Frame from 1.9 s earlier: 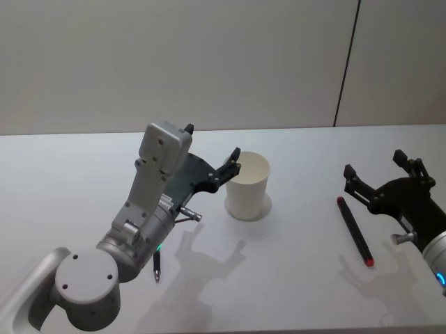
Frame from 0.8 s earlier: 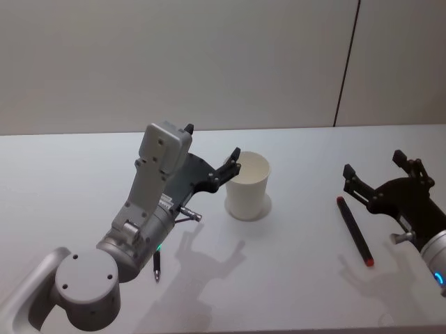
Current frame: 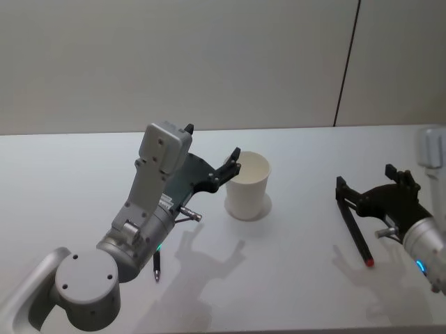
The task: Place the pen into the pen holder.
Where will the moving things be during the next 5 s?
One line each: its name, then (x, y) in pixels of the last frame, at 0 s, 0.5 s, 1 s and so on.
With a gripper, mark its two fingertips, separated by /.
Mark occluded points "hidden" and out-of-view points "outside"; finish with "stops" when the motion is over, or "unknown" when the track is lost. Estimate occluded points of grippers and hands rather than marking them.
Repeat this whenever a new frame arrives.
black marker with red ends: (355, 231) (355, 231) (355, 231) (355, 231) (355, 231) (355, 231) (355, 231) (355, 231) (356, 231) (356, 219) (353, 195)
robot's right gripper: (339, 182)/(385, 170) (337, 186)/(381, 173) (339, 190)/(382, 178) (343, 194)/(384, 183) (339, 199)/(379, 189) (333, 206)/(372, 197) (328, 208)/(365, 200) (334, 209)/(353, 205) (339, 210)/(346, 208) (339, 197)/(346, 196) (338, 168)/(345, 166)

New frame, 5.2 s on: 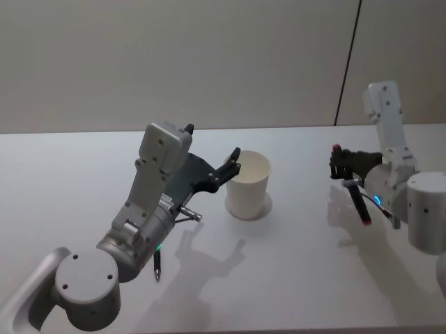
black marker with red ends: (352, 184) (334, 158) (308, 137) (279, 119) (262, 118) (250, 123) (245, 135) (243, 149) (241, 160) (239, 170) (239, 174)
robot's right gripper: (335, 156)/(342, 154) (321, 129)/(328, 127) (290, 101)/(297, 98) (265, 88)/(272, 85) (247, 88)/(254, 85) (234, 94)/(241, 90) (230, 104)/(237, 101) (223, 113)/(238, 106) (216, 122)/(247, 107) (225, 115)/(262, 100) (254, 113)/(293, 99)

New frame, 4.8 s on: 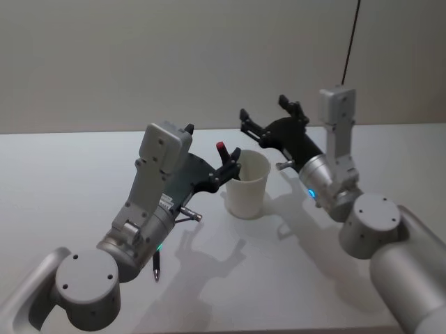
robot's left gripper: (189, 129)/(234, 152) (189, 129)/(234, 152) (189, 129)/(234, 152) (189, 129)/(234, 152) (189, 129)/(234, 152) (189, 132)/(233, 154) (177, 149)/(222, 169) (161, 184)/(206, 197) (148, 216)/(192, 224) (139, 231)/(183, 237) (133, 240)/(175, 244)
robot's right gripper: (241, 113)/(279, 99) (275, 116)/(316, 102) (318, 121)/(362, 107) (347, 134)/(391, 119) (359, 150)/(404, 134) (364, 156)/(408, 138) stops

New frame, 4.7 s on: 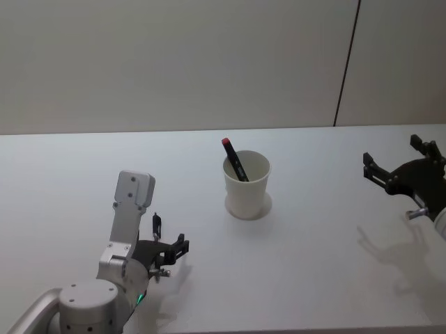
black and clear ballpoint pen: (157, 247) (157, 247) (157, 247) (157, 247) (158, 248) (157, 245) (153, 226) (155, 198) (171, 166) (203, 141) (236, 132)
robot's left gripper: (136, 235)/(179, 240) (132, 243)/(175, 247) (135, 246)/(173, 249) (144, 252)/(166, 253) (148, 253)/(162, 254) (148, 248)/(157, 249) (145, 232)/(152, 233) (144, 208)/(150, 209) (160, 173)/(167, 175) (190, 148)/(197, 151) (223, 138)/(229, 143)

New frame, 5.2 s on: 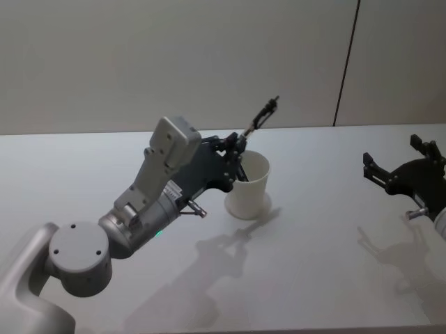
black and clear ballpoint pen: (248, 131) (277, 141) (295, 149) (306, 155) (311, 157) stops
robot's left gripper: (235, 139)/(240, 143) (261, 147)/(266, 152) (278, 155)/(283, 161) (287, 160)/(292, 166) (292, 163)/(297, 169) stops
robot's right gripper: (365, 158)/(410, 140) (365, 158)/(410, 140) (365, 158)/(410, 140) (365, 158)/(410, 140) (365, 158)/(410, 140) (365, 160)/(410, 142) (370, 167)/(412, 152) (364, 182)/(399, 168) (359, 184)/(385, 173) (348, 173)/(369, 168) (338, 159)/(357, 160)

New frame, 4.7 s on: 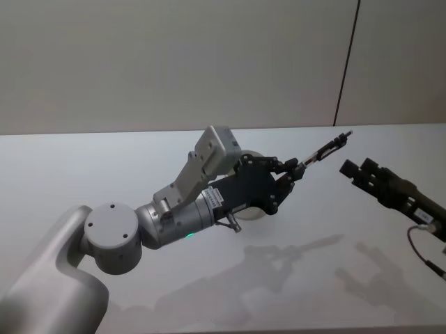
black and clear ballpoint pen: (314, 158) (314, 158) (314, 158) (314, 158) (314, 158) (314, 158) (314, 157) (314, 156) (314, 147) (312, 129) (297, 128)
robot's left gripper: (294, 164)/(298, 171) (294, 164)/(298, 171) (294, 164)/(298, 171) (294, 164)/(298, 171) (294, 164)/(298, 171) (294, 164)/(298, 171) (293, 160)/(302, 174) (288, 151)/(310, 183) (284, 148)/(312, 187) stops
robot's right gripper: (343, 167)/(363, 164) (337, 154)/(355, 157) (334, 144)/(351, 152) (324, 142)/(340, 149) (315, 142)/(329, 147) (324, 138)/(329, 140) (328, 137)/(331, 138) (327, 136)/(330, 137) (326, 123)/(329, 123) (323, 101)/(327, 100) (304, 99)/(308, 98)

